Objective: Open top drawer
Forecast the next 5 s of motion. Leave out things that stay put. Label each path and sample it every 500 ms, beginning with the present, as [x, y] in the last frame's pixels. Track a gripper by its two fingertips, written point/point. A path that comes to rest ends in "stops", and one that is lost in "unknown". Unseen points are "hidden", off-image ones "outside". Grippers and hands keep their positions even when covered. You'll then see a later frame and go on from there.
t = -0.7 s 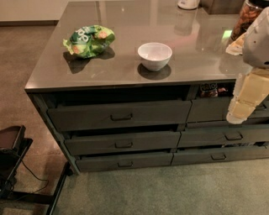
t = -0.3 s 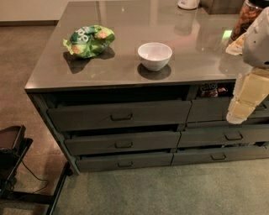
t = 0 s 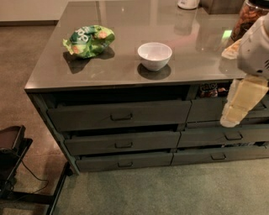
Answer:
robot gripper: [223, 55]/[227, 125] [198, 72]/[199, 135] [178, 86]/[176, 142] [166, 95]/[163, 147] [165, 98]/[165, 150] [159, 100]/[163, 151] [153, 100]/[159, 149] [150, 99]/[157, 146] [148, 99]/[155, 143] [145, 99]/[153, 140] [144, 98]/[150, 136]

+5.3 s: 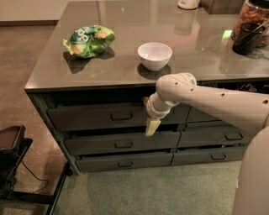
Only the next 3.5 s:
dark gray drawer: [119, 113] [119, 114] [119, 116] [119, 116] [119, 117] [119, 119] [120, 121] [120, 122]
robot gripper: [143, 98]/[149, 134] [143, 100]/[145, 124] [143, 103]/[144, 121] [143, 103]/[144, 121] [143, 104]/[144, 122] [144, 105]/[146, 128] [147, 107]/[153, 141] [148, 107]/[157, 150]

